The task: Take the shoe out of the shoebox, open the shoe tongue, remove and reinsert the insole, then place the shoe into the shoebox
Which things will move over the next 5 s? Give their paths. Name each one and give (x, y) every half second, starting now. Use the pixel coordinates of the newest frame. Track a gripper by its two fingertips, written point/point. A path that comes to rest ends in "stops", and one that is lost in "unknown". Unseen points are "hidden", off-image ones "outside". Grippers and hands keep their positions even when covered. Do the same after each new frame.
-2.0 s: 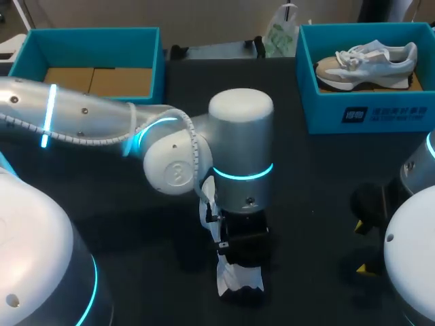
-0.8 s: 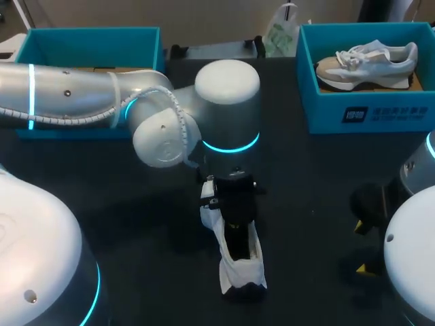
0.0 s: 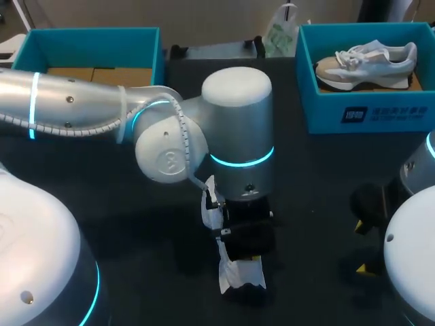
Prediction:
white sneaker with black logo: (233, 238) (234, 241) (234, 241) (235, 242) (235, 242) (234, 242) (234, 241) (234, 242) (235, 242) (232, 245) (229, 246)
robot's left gripper: (250, 264)/(250, 264) (249, 270)/(248, 270) (250, 267)/(249, 267) (249, 280)/(248, 281) (247, 288)/(246, 288) (242, 277)/(241, 277) (240, 261)/(240, 261) (242, 256)/(241, 256) (252, 262)/(251, 262) (252, 281)/(251, 281) (249, 288)/(248, 288)

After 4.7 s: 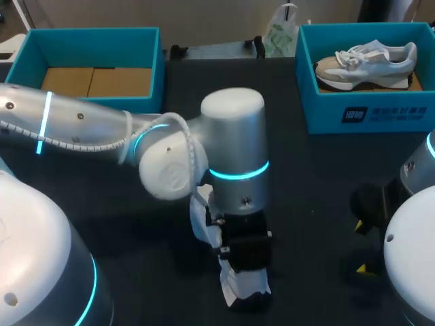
robot's left gripper: (251, 286)/(250, 286) (245, 282)/(245, 282) (244, 270)/(243, 270) (240, 268)/(240, 268) (246, 268)/(245, 268) (246, 278)/(245, 278) (243, 287)/(242, 287) (246, 274)/(245, 274) (237, 272)/(236, 273) (244, 275)/(243, 276) (238, 259)/(237, 260)

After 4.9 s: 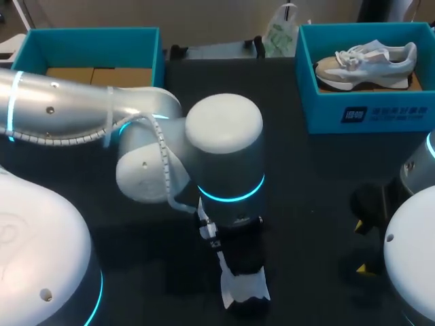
robot's left gripper: (240, 263)/(240, 263) (234, 255)/(234, 255) (243, 250)/(230, 255) (256, 242)/(219, 255) (254, 234)/(216, 247) (249, 216)/(211, 229) (241, 191)/(202, 203) (231, 190)/(212, 196) (229, 210)/(217, 213) (237, 232)/(225, 235) (234, 235)/(222, 238)

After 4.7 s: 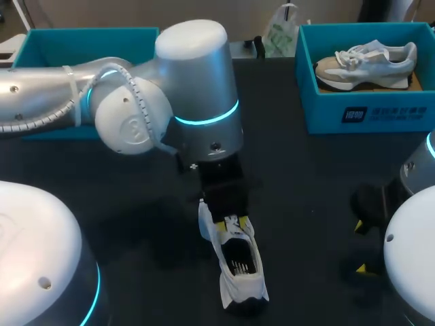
robot's left gripper: (238, 226)/(226, 229) (239, 238)/(227, 241) (231, 220)/(208, 231) (234, 222)/(199, 248) (226, 224)/(206, 262) (231, 234)/(228, 278) (230, 252)/(232, 296) (240, 264)/(245, 307) (245, 272)/(249, 314) (250, 276)/(253, 317) (251, 288)/(253, 310)

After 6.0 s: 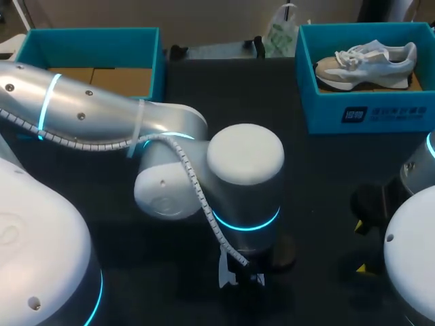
white sneaker with black logo: (238, 232) (238, 230) (237, 227) (238, 224) (239, 219) (236, 205) (226, 176) (211, 140) (201, 121) (189, 100) (170, 69)
robot's left gripper: (245, 283)/(246, 292) (244, 276)/(246, 297) (240, 263)/(244, 284) (240, 261)/(246, 294) (243, 273)/(245, 286) (239, 269)/(240, 275) (227, 235)/(227, 240) (206, 190)/(205, 195) (193, 167)/(192, 172) (183, 149)/(182, 154) (157, 106)/(157, 110)

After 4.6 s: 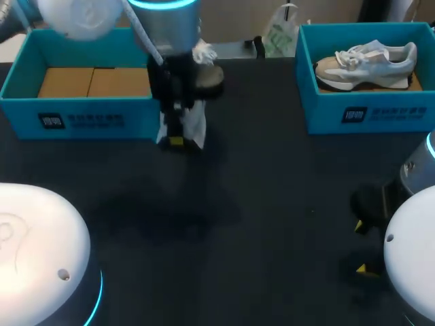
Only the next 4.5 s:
white sneaker with black logo: (186, 94) (167, 63) (155, 43) (135, 29) (114, 16) (95, 7) (89, 16) (89, 20) (80, 18) (87, 23)
robot's left gripper: (179, 140)/(178, 145) (157, 104)/(156, 108) (151, 88)/(150, 92) (121, 57)/(120, 60) (104, 42)/(103, 45) (75, 32)/(73, 35) (50, 37)/(46, 39) (48, 38)/(43, 40) (29, 28)/(24, 29) (27, 30)/(21, 31)

